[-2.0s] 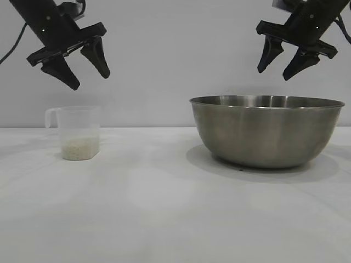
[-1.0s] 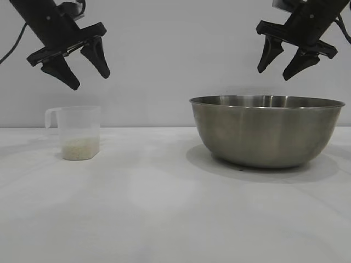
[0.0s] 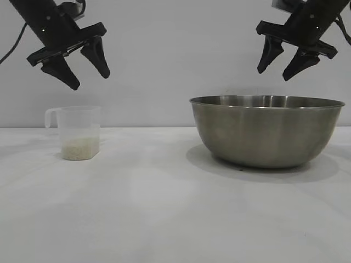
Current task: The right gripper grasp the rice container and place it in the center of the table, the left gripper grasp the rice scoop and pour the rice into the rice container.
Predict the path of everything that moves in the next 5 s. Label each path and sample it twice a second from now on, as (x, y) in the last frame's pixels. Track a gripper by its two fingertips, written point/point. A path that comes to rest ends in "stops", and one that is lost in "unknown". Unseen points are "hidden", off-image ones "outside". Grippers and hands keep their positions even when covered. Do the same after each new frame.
large stainless steel bowl: (267, 130) (267, 130) (267, 130) (267, 130) (267, 130) (267, 130) (266, 130) (260, 130) (251, 128) (218, 130) (204, 132)
right gripper: (260, 72)/(285, 79) (272, 86)/(299, 92) (279, 92)/(308, 98) (287, 91)/(319, 99) (293, 99)/(326, 106) (296, 124)/(330, 128) (298, 127)/(322, 130) (311, 130)/(316, 131) (305, 128)/(310, 130) (277, 130)/(282, 132) (266, 131)/(271, 134)

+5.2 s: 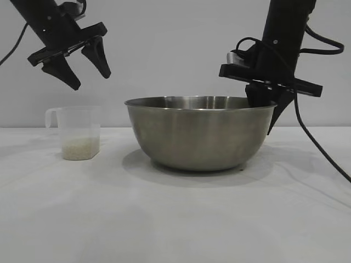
right gripper: (262, 132)/(268, 134) (245, 126)/(276, 130) (240, 115)/(280, 121) (240, 68)/(284, 76) (250, 0)/(293, 4) outside outside outside outside outside outside

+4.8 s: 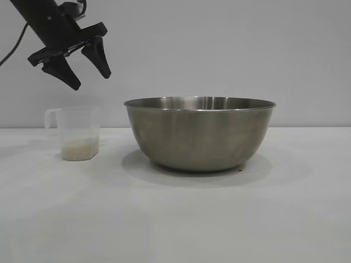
left gripper: (77, 88)/(108, 76) (77, 89)/(108, 77) (78, 89)/(109, 77) (78, 89)/(109, 77) (78, 89)/(109, 77) (78, 87)/(108, 76) (77, 86)/(108, 75) (75, 87)/(105, 78) (68, 85)/(99, 76) (41, 76)/(75, 69) (19, 58)/(55, 52)

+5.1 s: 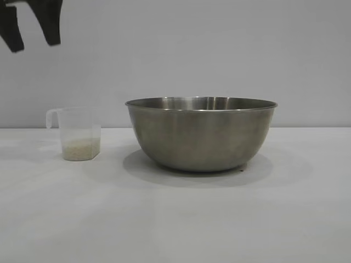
left gripper: (18, 51)/(54, 44) (1, 8)/(23, 3) (0, 11)/(3, 3) (0, 22)/(38, 16) (0, 47)/(43, 44) (0, 68)/(24, 63) (0, 66)/(1, 59) (0, 103)/(10, 98) (0, 136)/(16, 145) (1, 127)/(13, 142) (5, 100)/(18, 122)

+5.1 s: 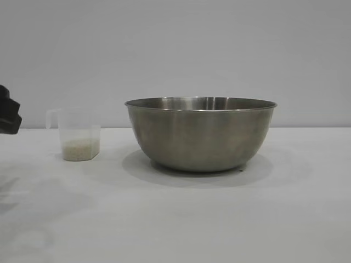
clear plastic rice scoop: (77, 133) (77, 133) (77, 133) (77, 133) (77, 133) (78, 133) (80, 133) (75, 132) (80, 132) (82, 132) (86, 128)
left gripper: (5, 96)/(19, 118) (19, 92)/(31, 109) (27, 89)/(38, 105) (39, 99)/(48, 117) (48, 105)/(57, 121) (50, 106)/(59, 122) (59, 111)/(69, 122) (61, 117)/(72, 123) (65, 119)/(76, 125) (67, 118)/(77, 124) (71, 112)/(81, 118)

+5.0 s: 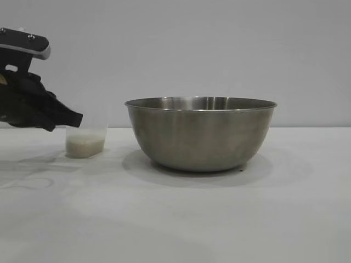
clear plastic rice scoop: (85, 130) (91, 101) (103, 65) (132, 49) (151, 46) (170, 47) (180, 48) (182, 50) (182, 55) (180, 58) (177, 61)
left gripper: (70, 115)/(81, 121) (75, 83)/(85, 89) (84, 44)/(92, 54) (117, 25)/(113, 42) (141, 16)/(136, 26) (165, 10)/(164, 16) (181, 10)/(181, 16) (190, 12)/(188, 19) (192, 16)/(189, 23) (193, 18)/(189, 25) (196, 21)/(192, 28)

